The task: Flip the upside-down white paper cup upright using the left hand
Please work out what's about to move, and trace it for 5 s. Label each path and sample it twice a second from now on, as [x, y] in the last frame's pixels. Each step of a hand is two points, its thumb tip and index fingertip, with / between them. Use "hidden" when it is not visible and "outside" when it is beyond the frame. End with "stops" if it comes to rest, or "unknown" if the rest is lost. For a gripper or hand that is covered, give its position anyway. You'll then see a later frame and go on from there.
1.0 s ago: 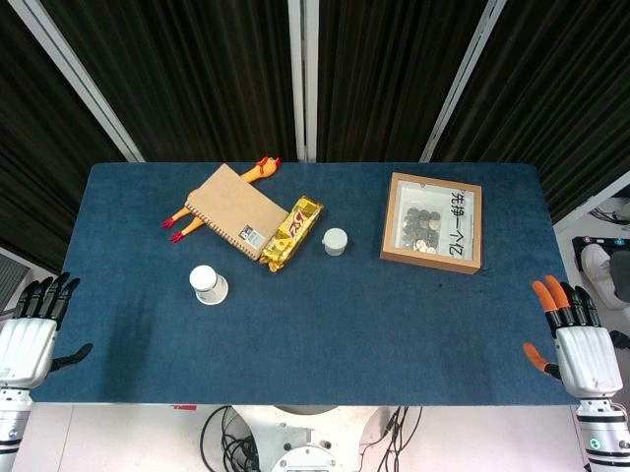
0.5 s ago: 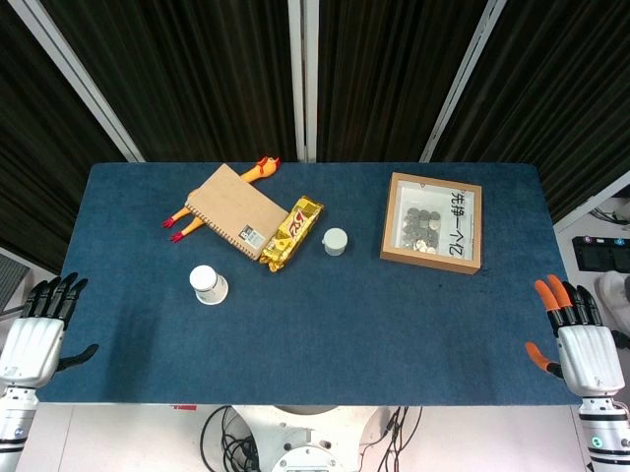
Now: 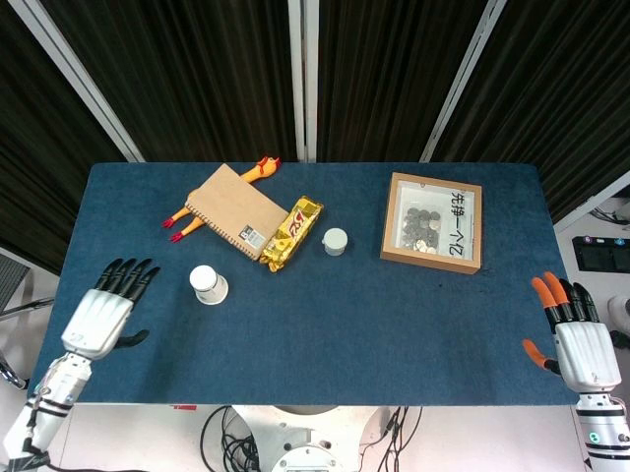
white paper cup: [208, 284] [208, 284] [208, 284] [208, 284] [211, 285] [233, 293] [232, 300] [234, 298] [238, 289] [240, 282] [238, 280]
left robot hand: [148, 332]/[159, 268] [207, 304]/[225, 264] [224, 294]/[248, 265] [223, 294]/[238, 270] [223, 296]/[235, 272] [227, 312]/[245, 276] [233, 315]/[240, 284] [230, 322]/[238, 275] [226, 322]/[241, 266] [245, 300]/[263, 270] [250, 297]/[274, 268]

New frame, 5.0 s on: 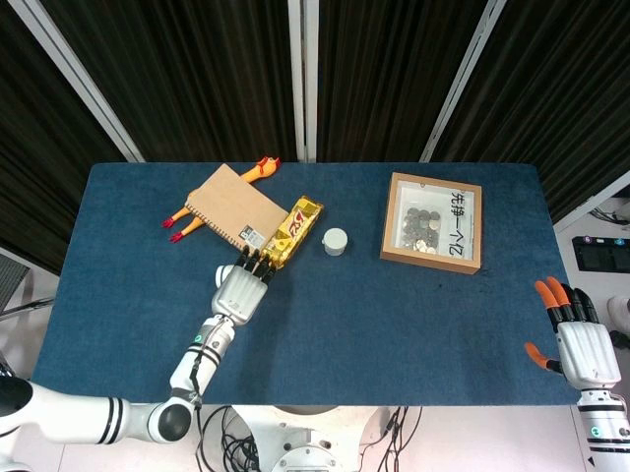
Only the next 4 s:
white paper cup: [238, 280] [238, 280] [237, 280] [243, 281] [253, 275] [206, 286] [204, 299] stops
left robot hand: [250, 297]/[274, 268] [248, 296]/[270, 264] [246, 295]/[267, 262] [251, 296]/[269, 264] [258, 291]/[263, 256] [213, 298]/[210, 264] [211, 314]/[207, 276] [202, 321]/[198, 263] [162, 310]/[152, 252]

